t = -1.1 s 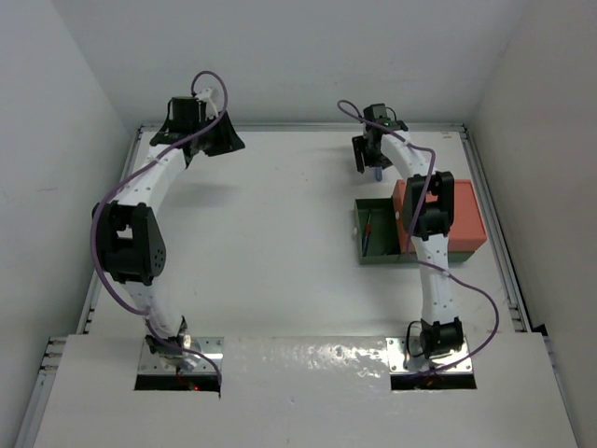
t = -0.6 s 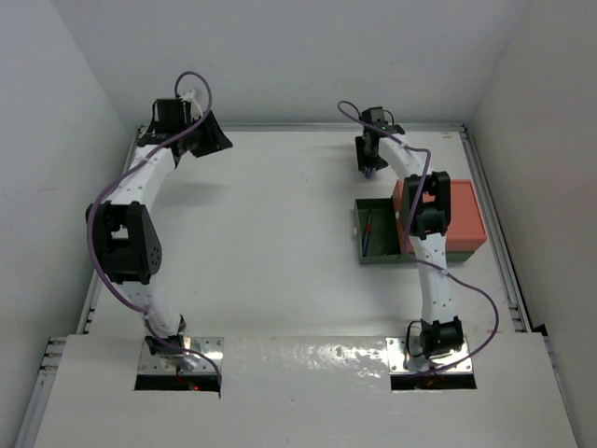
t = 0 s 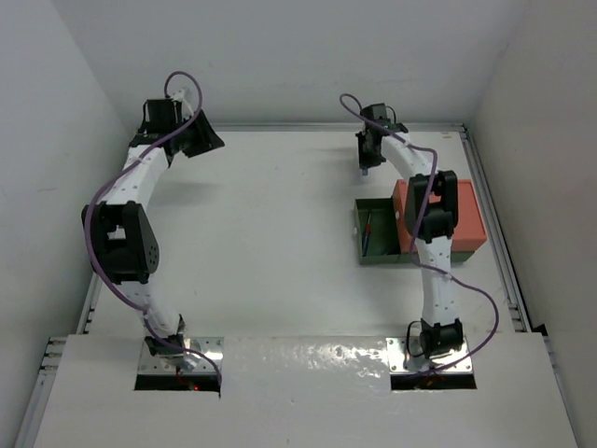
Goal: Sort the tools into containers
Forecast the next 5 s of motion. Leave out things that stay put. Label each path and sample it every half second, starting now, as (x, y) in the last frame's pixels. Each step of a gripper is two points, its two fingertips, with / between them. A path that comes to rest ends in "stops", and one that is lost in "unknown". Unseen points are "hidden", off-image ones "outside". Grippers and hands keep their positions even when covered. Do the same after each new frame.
blue and red screwdriver: (364, 164) (379, 187) (376, 229) (377, 235) (377, 236) (375, 234) (375, 233) hidden hidden hidden hidden
green drawer: (383, 231) (383, 231) (383, 231) (380, 231) (380, 231) (380, 231) (392, 231) (420, 231) (425, 231) stops
robot's left gripper: (212, 147)/(223, 143) (201, 156)/(211, 151) (194, 156)/(205, 151) (191, 153)/(202, 148) (213, 155)/(221, 153) (337, 223)/(343, 227) (354, 234)/(361, 239) (389, 220)/(401, 227) (380, 211)/(387, 216) (235, 124)/(249, 129) (190, 154)/(208, 156)
robot's right gripper: (364, 164)/(366, 164) (378, 192)/(381, 192) (376, 234)/(379, 234) (349, 193)/(381, 190) (392, 186)/(393, 186) (445, 198)/(445, 198) (441, 190)/(441, 190) (439, 188)/(439, 188) (436, 188)/(443, 190) (486, 208)/(518, 229) (489, 231)/(519, 257)

